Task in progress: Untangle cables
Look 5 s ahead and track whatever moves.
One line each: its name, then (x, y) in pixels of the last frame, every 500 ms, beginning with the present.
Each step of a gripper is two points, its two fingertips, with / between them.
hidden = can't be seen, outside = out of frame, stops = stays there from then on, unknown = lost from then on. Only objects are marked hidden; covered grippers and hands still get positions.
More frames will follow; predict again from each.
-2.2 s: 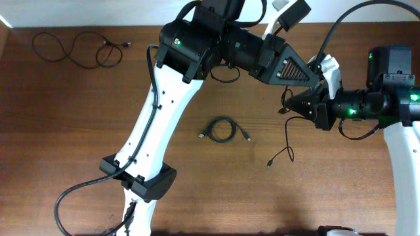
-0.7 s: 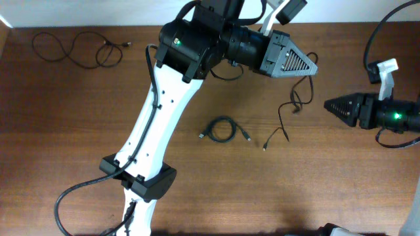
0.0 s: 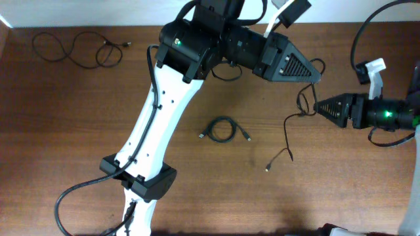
thin knotted black cable: (302, 111) (303, 110) (303, 111) (298, 104) (291, 94) (288, 91) (285, 89) (285, 88) (277, 84) (281, 90) (304, 105)
robot's left gripper: (317, 77)/(317, 77) (318, 77)/(318, 77) (318, 77)/(318, 77) (316, 70)/(316, 70) (292, 54)/(292, 54) (282, 52)/(282, 52) (275, 50)/(275, 50) (259, 55)/(259, 55) (263, 53)/(263, 53) (297, 64)/(297, 64) (313, 72)/(313, 72)
robot's right gripper: (315, 107)/(327, 106) (305, 106)/(317, 107) (302, 108)/(316, 111) (313, 111)/(332, 119) (329, 109)/(350, 124) (335, 110)/(358, 129) (335, 111)/(359, 131) (334, 110)/(358, 133) (357, 110)/(387, 137) (342, 110)/(373, 130) (319, 113)/(344, 128)

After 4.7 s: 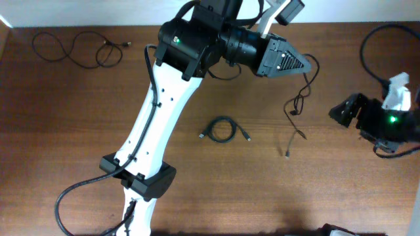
thin knotted black cable: (301, 100) (306, 109) (308, 113) (307, 114) (306, 115) (308, 109) (302, 103) (290, 92) (286, 88) (286, 89) (288, 94)
robot's left gripper: (309, 67)/(309, 67) (314, 74)/(314, 74) (313, 80)/(313, 80) (315, 76)/(315, 76) (319, 80)/(319, 80) (310, 70)/(310, 70) (300, 55)/(300, 55) (292, 47)/(292, 47) (294, 48)/(294, 48) (298, 52)/(298, 52) (305, 59)/(305, 59)
robot's right gripper: (329, 113)/(358, 131) (319, 111)/(343, 124) (319, 108)/(343, 121) (323, 110)/(347, 121) (308, 115)/(334, 122) (310, 121)/(338, 129) (309, 137)/(337, 144) (304, 130)/(330, 135) (305, 110)/(331, 113) (297, 106)/(320, 114) (281, 111)/(304, 115)

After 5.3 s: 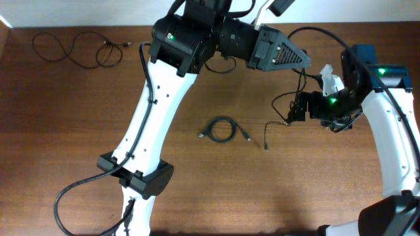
thin knotted black cable: (290, 102) (283, 94) (278, 90) (275, 89) (224, 86) (262, 85) (292, 98) (297, 108) (294, 106) (301, 107) (306, 106)
robot's left gripper: (307, 61)/(307, 61) (280, 52)/(280, 52) (264, 52)/(264, 52) (246, 52)/(246, 52) (214, 41)/(214, 41) (263, 41)/(263, 41) (305, 63)/(305, 63) (308, 69)/(308, 69) (305, 63)/(305, 63) (310, 71)/(310, 71) (290, 63)/(290, 63)
robot's right gripper: (290, 117)/(320, 123) (314, 116)/(343, 132) (324, 115)/(352, 136) (325, 111)/(352, 134) (353, 110)/(385, 135) (329, 114)/(361, 131) (303, 113)/(328, 124) (305, 102)/(331, 115) (297, 107)/(319, 120) (302, 105)/(327, 117) (324, 112)/(354, 131)

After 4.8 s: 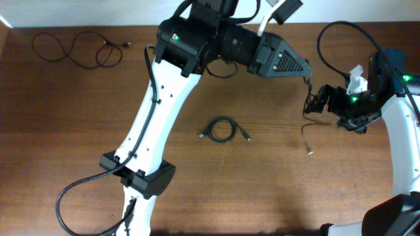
thin knotted black cable: (309, 112) (303, 100) (292, 99) (281, 97) (220, 86) (228, 89) (256, 96) (284, 103) (275, 89) (268, 98) (266, 88)
robot's left gripper: (308, 70)/(308, 70) (270, 62)/(270, 62) (240, 59)/(240, 59) (220, 58)/(220, 58) (191, 44)/(191, 44) (273, 50)/(273, 50) (287, 58)/(287, 58) (288, 58)/(288, 58) (288, 59)/(288, 59) (290, 54)/(290, 54) (273, 37)/(273, 37)
robot's right gripper: (310, 108)/(338, 123) (333, 112)/(363, 134) (326, 109)/(354, 132) (318, 105)/(344, 128) (351, 106)/(382, 132) (319, 106)/(349, 119) (311, 106)/(340, 115) (296, 107)/(322, 103) (283, 101)/(306, 105) (272, 100)/(291, 99) (275, 95)/(298, 91)

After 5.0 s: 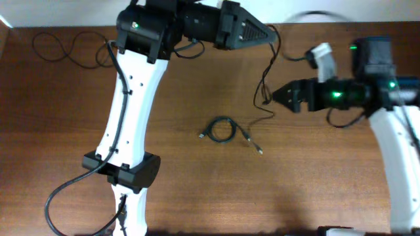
thin knotted black cable: (266, 88) (268, 81) (280, 77) (283, 81) (289, 73) (292, 73) (295, 72) (304, 69) (318, 76) (321, 95) (314, 107)
robot's left gripper: (273, 37)/(273, 37) (282, 40)/(282, 40) (285, 20)/(285, 20) (290, 21)/(290, 21) (292, 22)/(292, 22) (292, 22)/(292, 22) (288, 22)/(294, 12) (237, 14)/(263, 3) (244, 59)/(271, 70) (288, 87)/(301, 106) (297, 94)/(307, 107)
robot's right gripper: (275, 95)/(298, 91) (291, 95)/(308, 83) (278, 100)/(291, 81) (274, 92)/(285, 75) (275, 84)/(281, 75) (282, 78)/(283, 77) (293, 75)/(293, 75) (313, 83)/(313, 83) (316, 76)/(316, 76) (321, 88)/(321, 88) (313, 93)/(313, 94)

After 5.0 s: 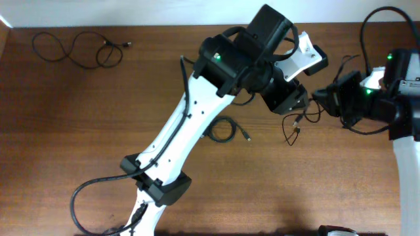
robot's left gripper: (297, 94)/(307, 107) (301, 101)/(307, 109) (299, 102)/(305, 109) (301, 99)/(307, 106) (304, 97)/(306, 100) (303, 97)/(304, 98) (301, 95)/(309, 104) (301, 98)/(307, 105) (301, 99)/(306, 105) (300, 100)/(305, 106) (301, 101)/(302, 103)
robot's right gripper: (313, 93)/(313, 94) (306, 88)/(306, 88) (306, 88)/(306, 88) (310, 90)/(310, 91) (311, 90)/(311, 91) (315, 93)/(315, 93) (317, 92)/(317, 93) (310, 91)/(310, 91) stops

